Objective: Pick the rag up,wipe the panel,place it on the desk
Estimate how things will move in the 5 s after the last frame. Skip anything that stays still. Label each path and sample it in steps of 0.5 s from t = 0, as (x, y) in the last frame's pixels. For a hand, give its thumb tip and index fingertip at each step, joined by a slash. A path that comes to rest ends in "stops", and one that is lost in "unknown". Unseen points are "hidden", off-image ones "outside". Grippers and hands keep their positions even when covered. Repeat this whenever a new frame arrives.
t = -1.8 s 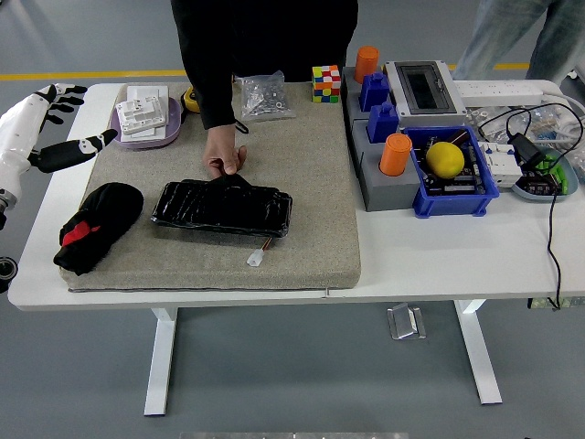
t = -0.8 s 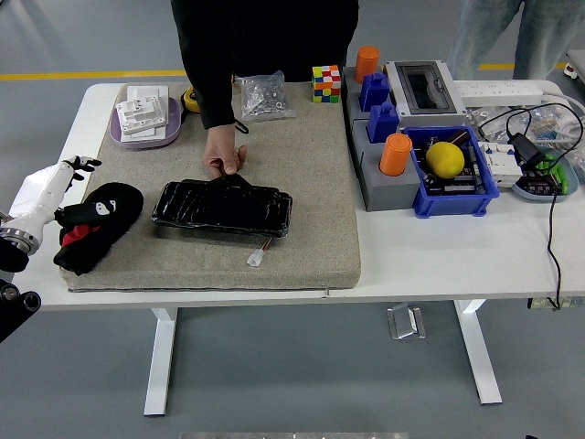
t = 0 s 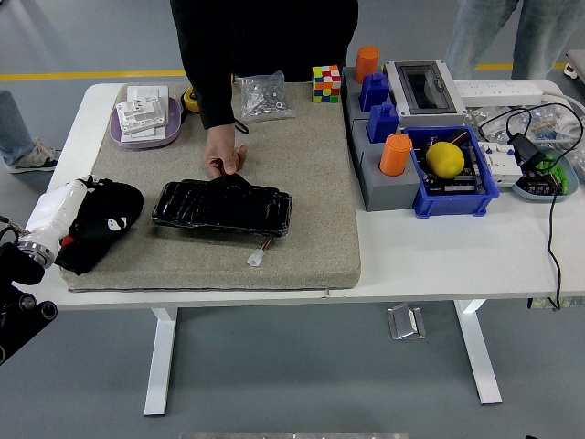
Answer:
black rag with red tag: (99, 227) (99, 227) (99, 228) (98, 228) (95, 226) (99, 224) (112, 210) (132, 200) (157, 199) (189, 199) (221, 205)
left robot hand: (133, 220)/(112, 182) (131, 221)/(109, 185) (127, 219)/(108, 185) (122, 214)/(105, 184) (117, 211)/(102, 182) (121, 208)/(110, 178) (136, 194)/(126, 162) (155, 186)/(145, 151) (180, 187)/(170, 152) (213, 188)/(204, 153) (244, 197)/(241, 162)

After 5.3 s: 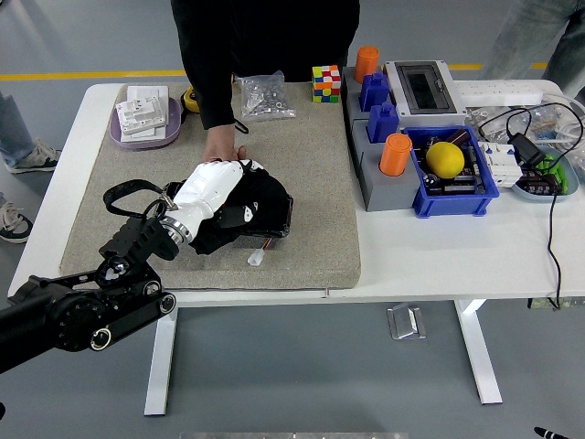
black rag with red tag: (239, 209) (255, 215) (261, 216) (234, 206) (207, 200) (179, 196) (150, 192) (159, 194) (193, 197) (228, 210) (250, 213)
left robot hand: (263, 203)/(263, 168) (280, 211)/(282, 177) (285, 213)/(288, 178) (258, 200)/(259, 166) (229, 193)/(228, 159) (200, 187)/(197, 153) (172, 182)/(166, 147) (181, 184)/(175, 150) (216, 188)/(213, 154) (253, 207)/(253, 171) (274, 211)/(276, 176)

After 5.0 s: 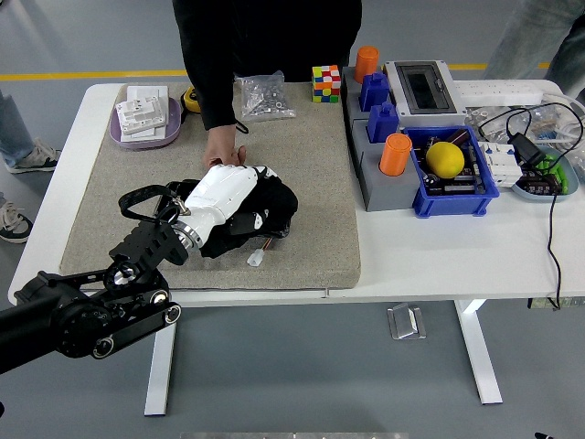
black rag with red tag: (250, 213) (258, 217) (244, 212) (212, 204) (179, 198) (157, 198) (160, 197) (194, 197) (223, 203) (241, 208) (255, 217)
left robot hand: (274, 211)/(276, 176) (284, 216)/(287, 181) (269, 209)/(271, 174) (235, 198)/(235, 164) (200, 190)/(198, 156) (179, 188)/(176, 155) (182, 187)/(178, 154) (217, 188)/(215, 154) (246, 196)/(247, 162) (265, 204)/(268, 169) (280, 214)/(283, 179)

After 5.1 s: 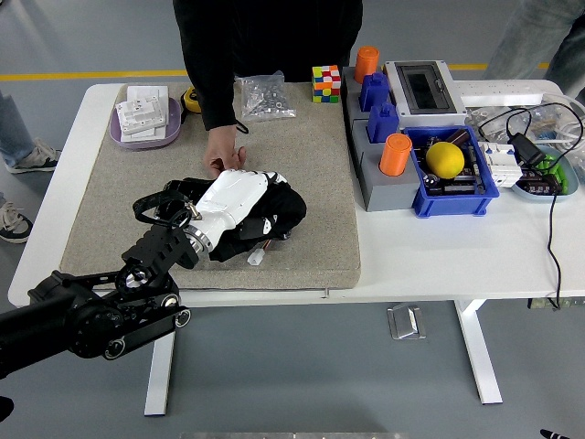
black rag with red tag: (258, 219) (245, 211) (225, 205) (203, 201) (181, 198) (159, 197) (132, 196) (108, 199) (96, 213) (95, 222) (93, 224)
left robot hand: (282, 216)/(286, 181) (269, 207)/(272, 173) (247, 199)/(248, 166) (226, 194)/(225, 160) (203, 190)/(202, 156) (180, 188)/(177, 154) (153, 186)/(148, 152) (130, 188)/(123, 156) (118, 200)/(109, 170) (117, 207)/(107, 177) (127, 207)/(109, 171)

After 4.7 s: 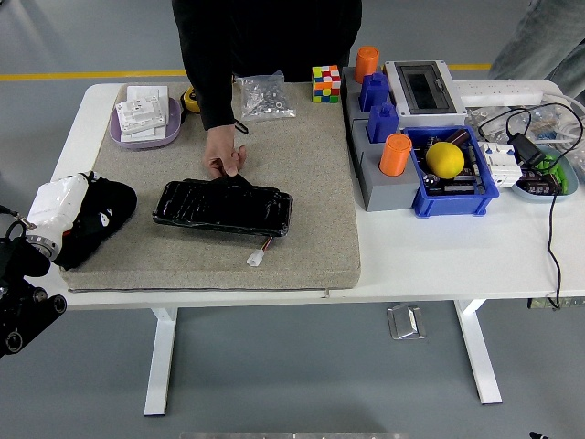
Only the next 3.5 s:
left robot hand: (116, 209)/(106, 178) (134, 206)/(112, 166) (140, 184)/(109, 154) (134, 145)/(103, 113) (115, 105)/(82, 73) (106, 90)/(75, 61) (95, 89)/(62, 59) (89, 81)/(55, 52)

